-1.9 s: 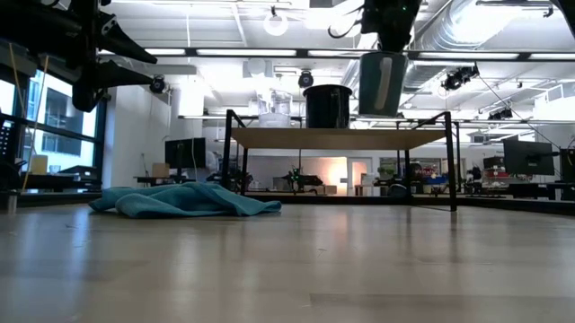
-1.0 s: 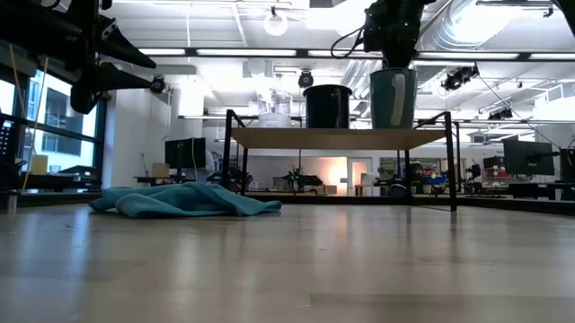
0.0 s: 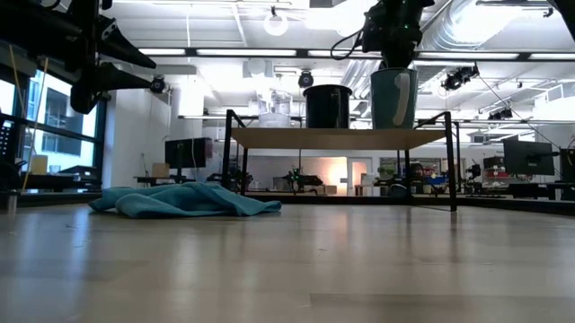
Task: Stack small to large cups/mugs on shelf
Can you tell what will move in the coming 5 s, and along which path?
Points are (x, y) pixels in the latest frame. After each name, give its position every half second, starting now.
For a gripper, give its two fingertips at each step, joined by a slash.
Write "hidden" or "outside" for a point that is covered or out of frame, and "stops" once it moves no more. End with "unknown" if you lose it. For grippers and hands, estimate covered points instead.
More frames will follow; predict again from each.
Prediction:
robot's right gripper: (384, 99)/(384, 99) (384, 100)/(384, 100) (383, 100)/(383, 100) (381, 101)/(381, 101) (380, 100)/(379, 100) (380, 99)/(379, 101) (378, 99)/(377, 100) (375, 101)/(374, 103) stops

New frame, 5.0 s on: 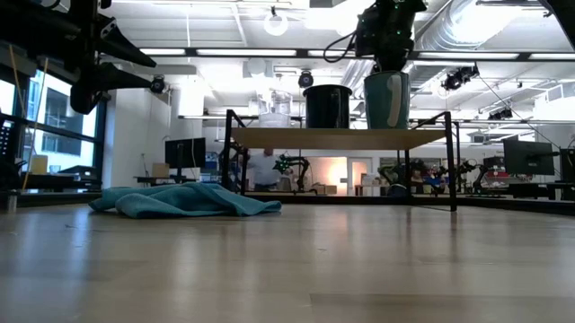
robot's right gripper: (377, 103)/(376, 106) (376, 93)/(374, 96) (372, 78)/(371, 81) (365, 52)/(365, 55) (372, 34)/(373, 38) (384, 2)/(385, 9) outside outside outside outside outside

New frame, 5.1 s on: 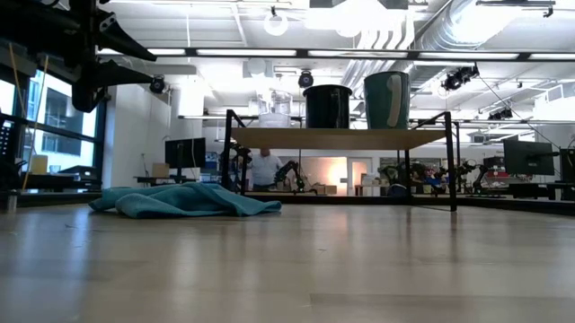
robot's left gripper: (154, 79)/(157, 61) (154, 78)/(157, 59) (158, 66)/(160, 47) (165, 72)/(167, 52) (181, 51)/(180, 30) (181, 48)/(181, 26) (177, 58)/(177, 36) (179, 16)/outside (176, 7)/outside (166, 11)/outside (163, 11)/outside
robot's right gripper: outside outside outside outside outside outside outside/(449, 15) outside outside/(459, 0) outside outside/(471, 5)

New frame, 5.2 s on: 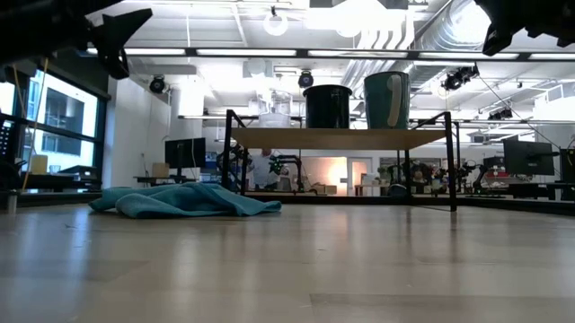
robot's left gripper: (150, 10)/outside (150, 5)/outside outside outside outside outside outside stops
robot's right gripper: outside/(471, 6) (475, 3)/(465, 13) (475, 7)/(464, 17) (470, 13)/(460, 22) (472, 11)/(462, 21) (474, 8)/(463, 17) (474, 7)/(464, 16) (472, 13)/(460, 24) (481, 5)/(467, 16) outside/(472, 10) (481, 7)/(468, 18)

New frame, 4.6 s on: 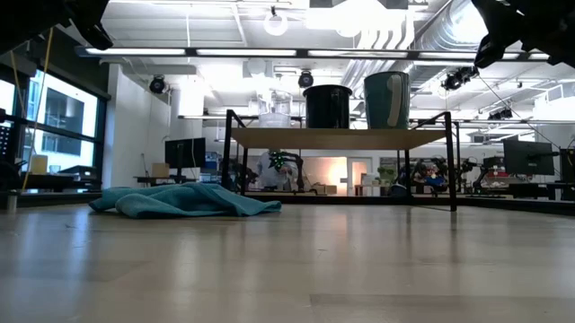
robot's left gripper: outside outside outside outside outside outside outside (139, 27)/(126, 16) (141, 52)/(128, 44) (139, 63)/(125, 54) (139, 62)/(125, 54)
robot's right gripper: (485, 1)/(471, 12) (478, 12)/(465, 22) (464, 47)/(453, 57) (458, 85)/(449, 92) stops

